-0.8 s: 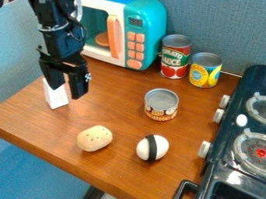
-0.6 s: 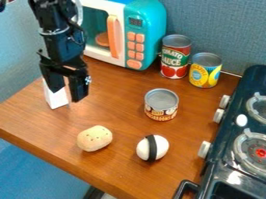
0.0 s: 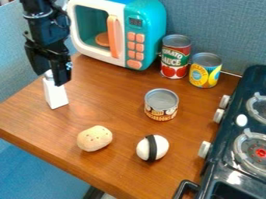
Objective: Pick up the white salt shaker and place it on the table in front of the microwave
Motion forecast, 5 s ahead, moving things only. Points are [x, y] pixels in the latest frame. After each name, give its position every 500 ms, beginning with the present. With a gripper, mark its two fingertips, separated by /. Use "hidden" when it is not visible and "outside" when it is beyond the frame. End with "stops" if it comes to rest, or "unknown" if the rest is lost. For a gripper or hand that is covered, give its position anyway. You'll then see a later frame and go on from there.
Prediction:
white salt shaker: [55, 91] [55, 91] [55, 91] [54, 91] [54, 91] [59, 84] [67, 76] [74, 72] [75, 68] [76, 71] [77, 73]
black robot gripper: [42, 73]/[62, 84] [36, 63]/[54, 74] [34, 65]/[52, 74] [33, 71]/[51, 81] [41, 75]/[56, 83] [49, 69]/[62, 75] [56, 61]/[68, 65] [64, 59]/[76, 61] [66, 56]/[77, 58] [64, 60]/[80, 62] [58, 58]/[77, 61]

